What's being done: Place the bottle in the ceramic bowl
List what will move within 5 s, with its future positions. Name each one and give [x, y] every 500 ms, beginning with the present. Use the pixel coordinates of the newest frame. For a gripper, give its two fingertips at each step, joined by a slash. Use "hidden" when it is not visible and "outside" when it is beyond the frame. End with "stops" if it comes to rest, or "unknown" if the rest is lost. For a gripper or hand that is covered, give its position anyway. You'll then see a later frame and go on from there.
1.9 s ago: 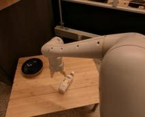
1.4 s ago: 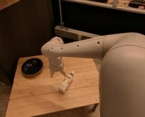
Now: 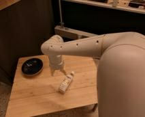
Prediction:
small white bottle: [66, 83] [66, 83] [66, 83] [66, 83] [66, 83] [66, 83] [66, 83] [65, 83] [64, 81] [60, 72] [56, 66]
robot's right gripper: [52, 75]/[66, 74] [60, 67]/[73, 69] [66, 70]/[78, 75] [64, 71]/[75, 76] [64, 73]/[74, 79] [64, 74]/[74, 80] [63, 75]/[73, 80] [64, 77]/[71, 80] [66, 77]/[66, 77] [64, 68]/[65, 69] [60, 63]/[61, 64]

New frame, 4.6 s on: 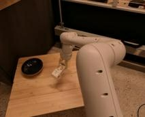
small white bottle: [59, 70] [56, 66] [55, 65] [54, 63] [52, 62] [50, 60] [48, 59] [45, 57] [42, 57] [38, 58] [37, 59]
robot's right gripper: [64, 67]/[64, 67] [60, 63]/[61, 64] [61, 62]/[61, 63] [58, 60]/[59, 61] [58, 59]/[58, 60] [55, 58]/[55, 59] [52, 57]/[53, 57] [50, 55]/[51, 55] [45, 54]/[46, 55] [42, 55]/[43, 56] [41, 56]/[42, 56]

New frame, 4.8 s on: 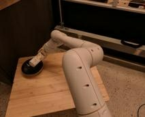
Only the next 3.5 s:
small white bottle: [37, 59] [36, 59] [36, 59] [35, 60] [35, 60] [34, 61] stops
robot's right gripper: [42, 56]/[42, 56] [40, 56]/[41, 56] [40, 56]/[40, 56] [39, 57]/[40, 57] [39, 57]/[39, 58] [38, 57]/[39, 58] [34, 56]/[42, 61] [33, 55]/[44, 63]

